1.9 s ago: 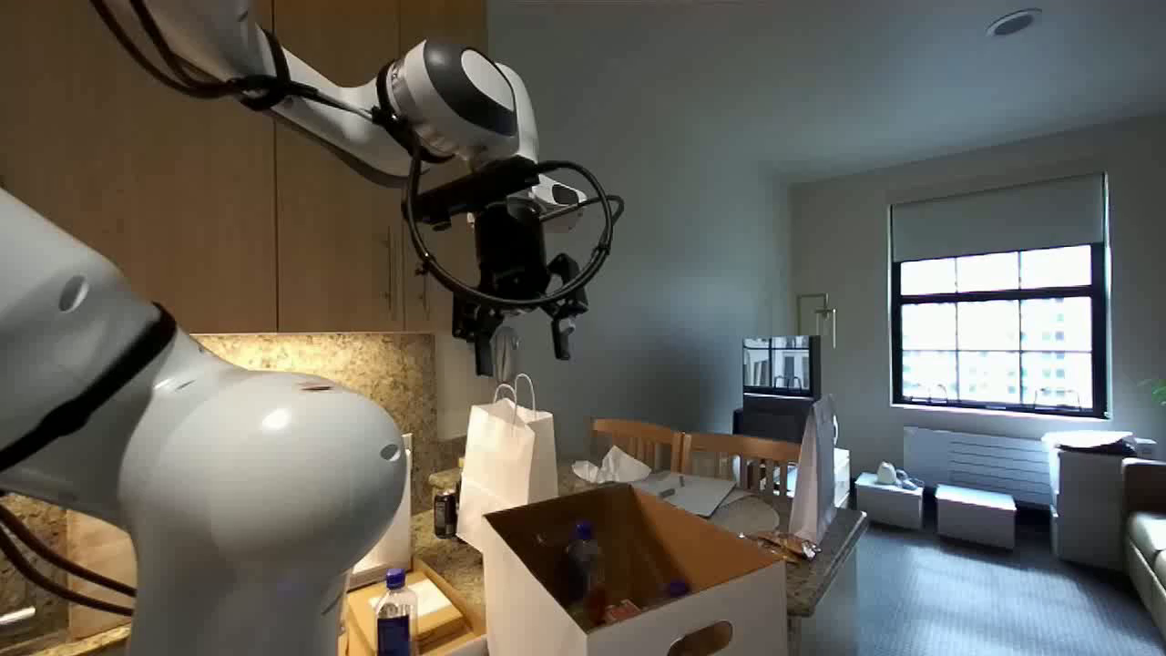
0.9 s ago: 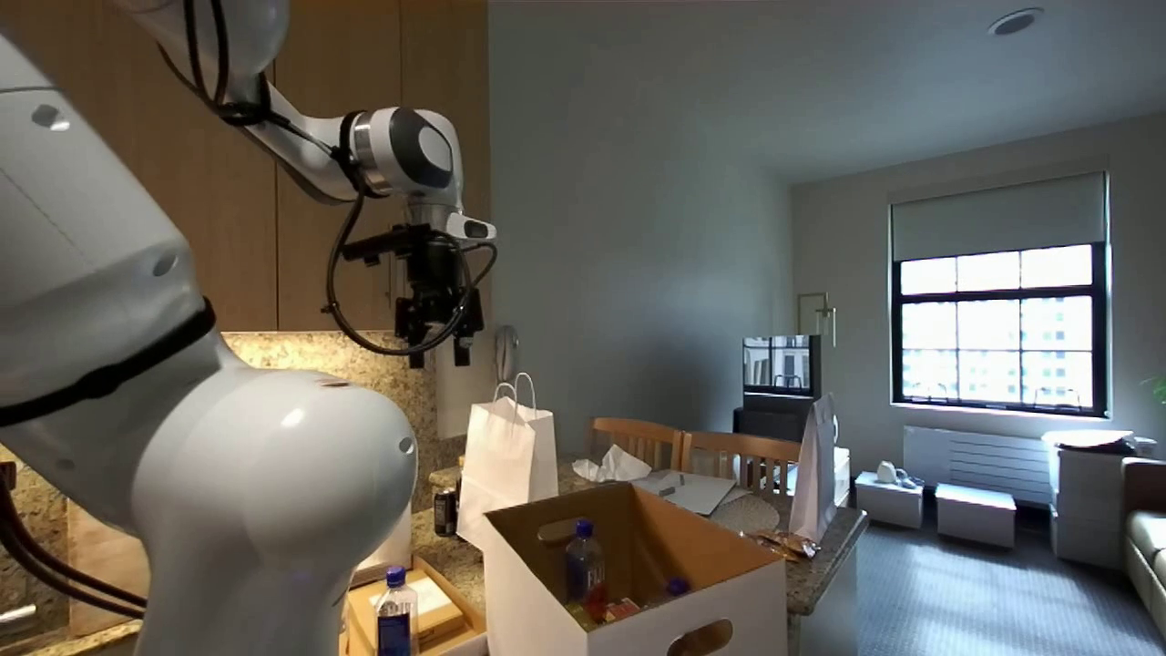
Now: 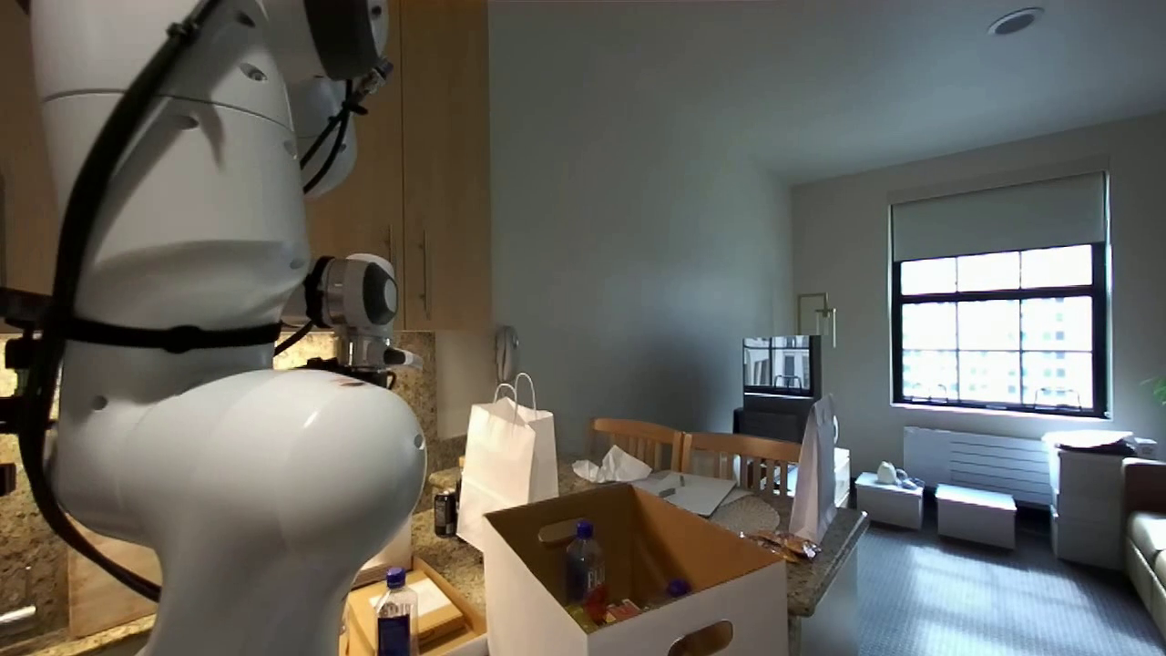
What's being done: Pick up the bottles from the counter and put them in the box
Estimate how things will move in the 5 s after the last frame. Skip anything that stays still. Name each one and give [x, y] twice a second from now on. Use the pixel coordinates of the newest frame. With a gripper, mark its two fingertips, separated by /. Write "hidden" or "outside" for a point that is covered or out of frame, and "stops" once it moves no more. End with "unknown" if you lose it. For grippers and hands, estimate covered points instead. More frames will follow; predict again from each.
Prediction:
gripper: [369, 481]/[344, 479] [370, 511]/[346, 507] [395, 504]/[370, 502] [409, 531]/[382, 530] [393, 574]/[366, 574] [417, 571]/[394, 570] [423, 574]/[393, 572] [415, 584]/[395, 582] [401, 586]/[397, 586] [399, 586]/[387, 586] [397, 578]/[369, 577]

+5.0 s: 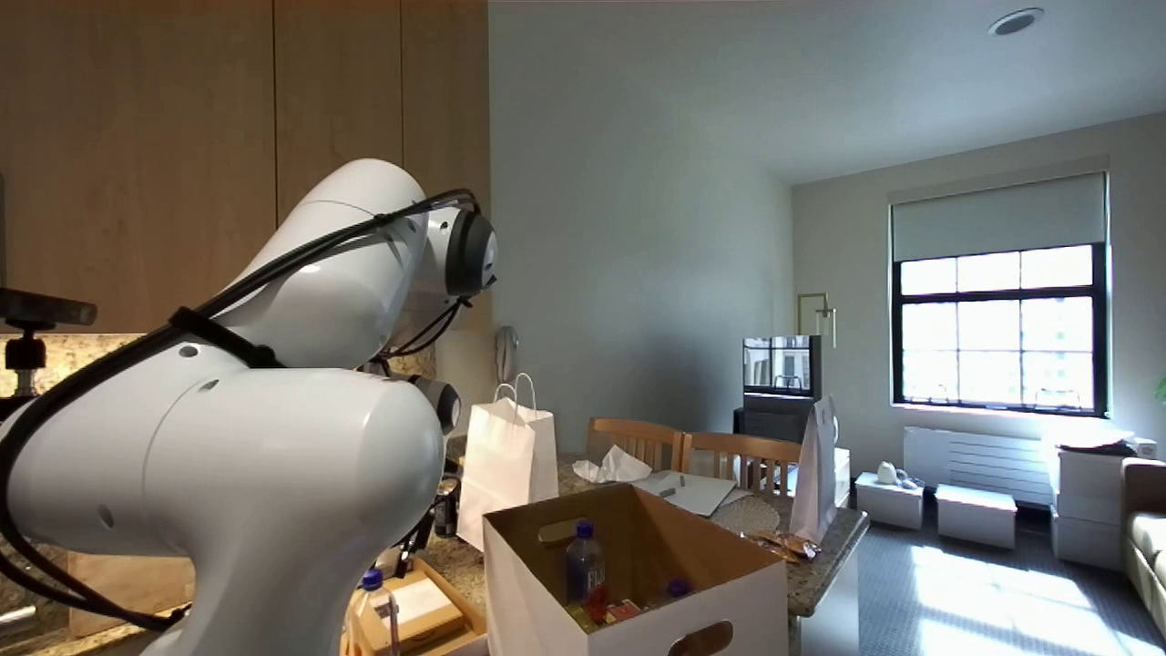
clear water bottle with blue cap: [379, 630] [382, 630] [383, 630] [386, 629] [413, 570] [447, 516] [505, 462] [548, 464] [564, 511] [568, 524] [583, 501]
gripper: [397, 578]/[369, 577] [394, 575]/[358, 574] [388, 589]/[367, 589] [387, 586]/[372, 586] [398, 544]/[385, 544] [444, 481]/[434, 480] [503, 416]/[489, 415] [573, 387]/[558, 385] [563, 460]/[550, 457] [561, 471]/[550, 468] [577, 452]/[569, 447]

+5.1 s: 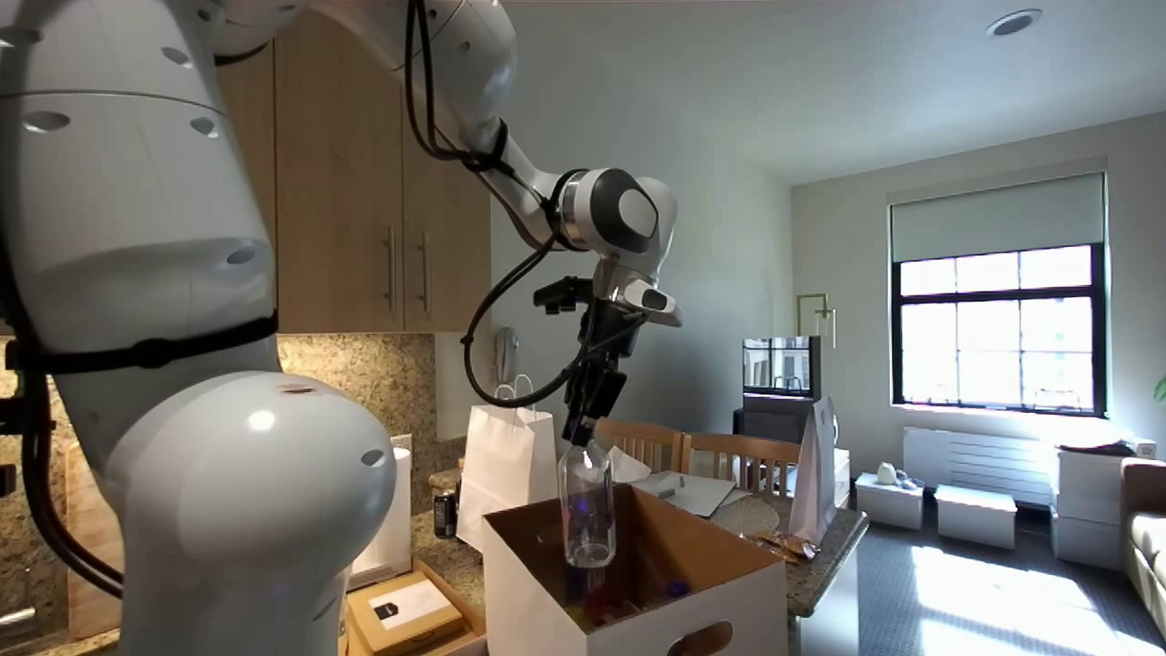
clear water bottle with blue cap: [585, 497] [590, 477] [606, 496] [607, 567] [626, 619] [634, 629] [641, 639] hidden hidden hidden hidden
gripper: [578, 447]/[570, 442] [579, 426]/[571, 423] [601, 440]/[595, 435] [588, 529]/[584, 524] [613, 589]/[612, 581] [620, 612]/[623, 603] [634, 610]/[642, 593] [617, 564]/[624, 543] [572, 485]/[569, 471] [471, 448]/[457, 445] [456, 448]/[439, 446]

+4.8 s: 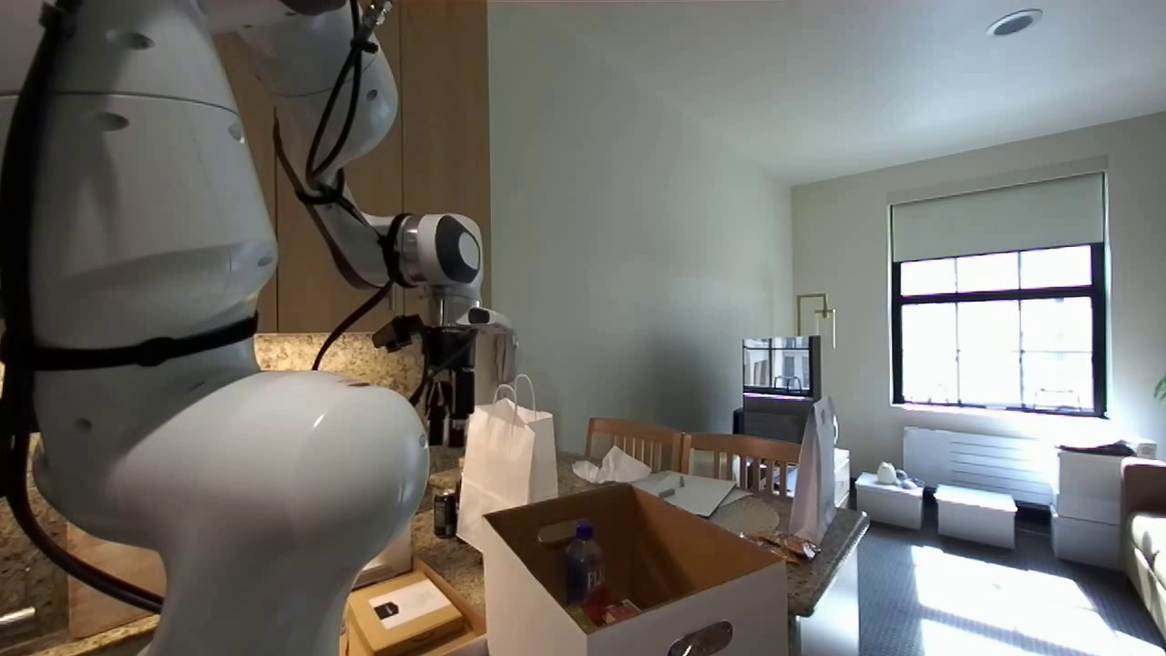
gripper: [456, 447]/[437, 446] [448, 467]/[427, 465] [402, 494]/[370, 499] [362, 523]/[322, 527] [357, 552]/[316, 549] [335, 592]/[295, 585] [329, 596]/[294, 590] [332, 596]/[313, 593] [319, 598]/[303, 596] [332, 566]/[317, 568] [370, 524]/[344, 529]

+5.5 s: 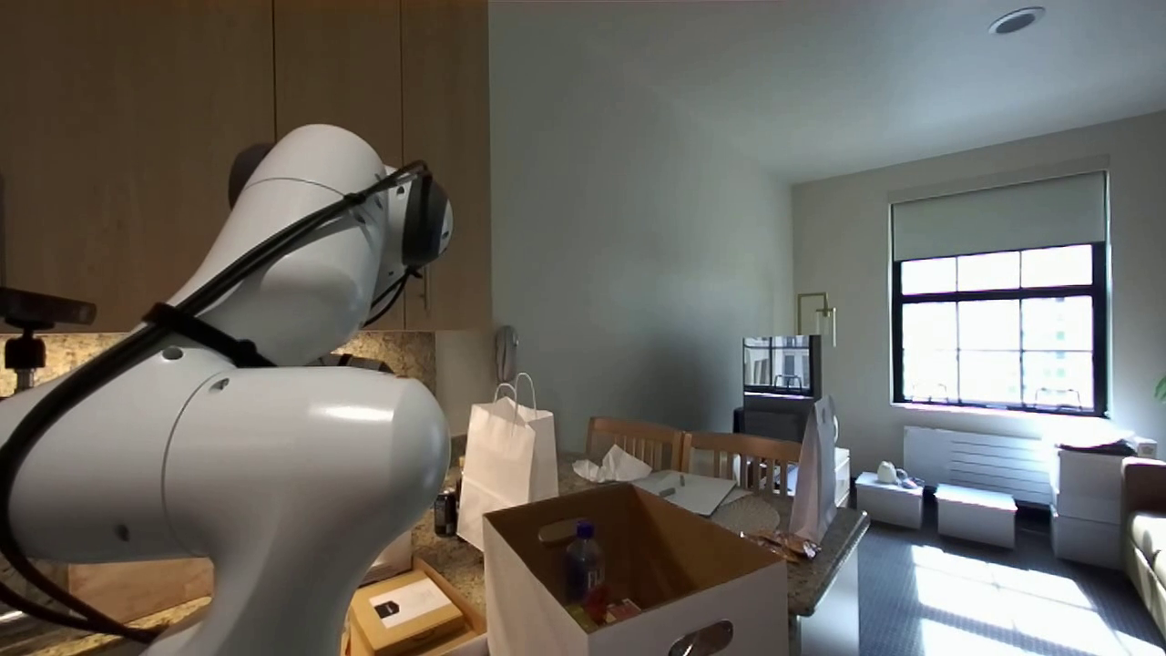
clear water bottle with blue cap: hidden hidden hidden hidden hidden hidden [379, 552] [435, 472] [492, 405] [553, 424] [535, 494]
gripper: [348, 560]/[302, 568] [315, 584]/[267, 587] [336, 571]/[296, 569] [342, 576]/[311, 575] [336, 580]/[322, 580] [336, 575]/[323, 575] [368, 508]/[358, 507] [413, 438]/[404, 434] [483, 366]/[479, 362] [550, 376]/[549, 371] [523, 455]/[531, 449]

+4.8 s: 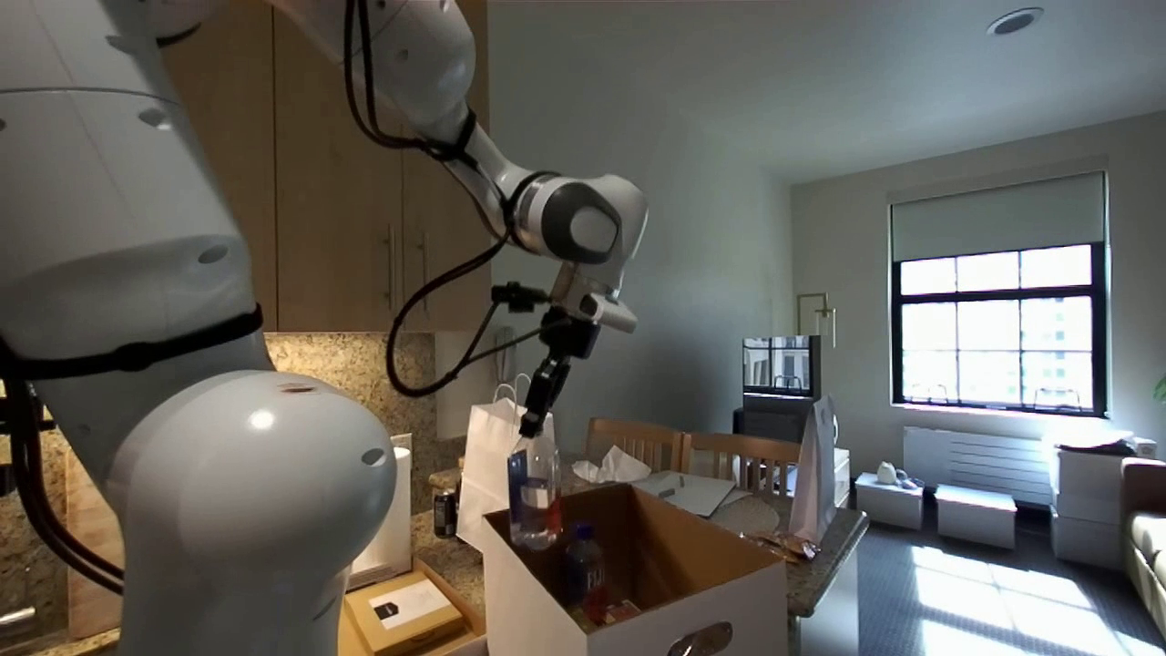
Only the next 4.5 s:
clear water bottle with blue cap: [534, 487] [538, 507] [565, 543] [561, 562] [557, 581] [546, 577] [534, 573] [523, 571] [528, 599] [528, 606]
gripper: [529, 433]/[534, 428] [533, 455]/[546, 450] [553, 490]/[570, 484] [539, 524]/[557, 517] [545, 541]/[564, 535] [537, 531]/[555, 525] [508, 495]/[523, 488] [506, 529]/[521, 523] [515, 554]/[531, 549] [512, 555]/[540, 547]

